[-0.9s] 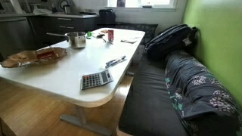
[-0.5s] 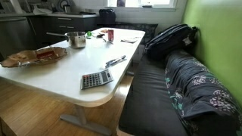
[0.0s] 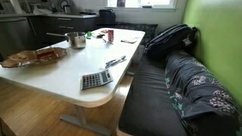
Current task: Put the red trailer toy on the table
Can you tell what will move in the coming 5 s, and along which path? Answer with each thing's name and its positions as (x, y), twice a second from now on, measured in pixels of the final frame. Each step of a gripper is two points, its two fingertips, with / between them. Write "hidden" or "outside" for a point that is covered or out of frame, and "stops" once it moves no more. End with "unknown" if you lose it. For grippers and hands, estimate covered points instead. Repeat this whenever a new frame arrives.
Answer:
red trailer toy: (46, 56) (46, 56) (46, 56) (46, 56) (46, 56) (46, 56) (46, 56) (47, 55) (50, 46) (62, 41) (87, 51)
gripper: outside (40, 17)/(39, 12) (41, 25)/(40, 20) (41, 25)/(40, 20) (35, 40)/(36, 35) (38, 52)/(38, 47) (43, 58)/(41, 52) (47, 59)/(46, 55) (51, 47)/(49, 44) (57, 41)/(55, 37) (87, 55)/(87, 51)

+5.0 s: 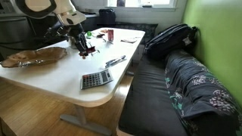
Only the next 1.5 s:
red trailer toy: (87, 51) (91, 53) (96, 52) (99, 53)
gripper: (87, 55)/(87, 51) (90, 56)/(91, 52) (93, 56)/(96, 52) (97, 55)/(100, 51)

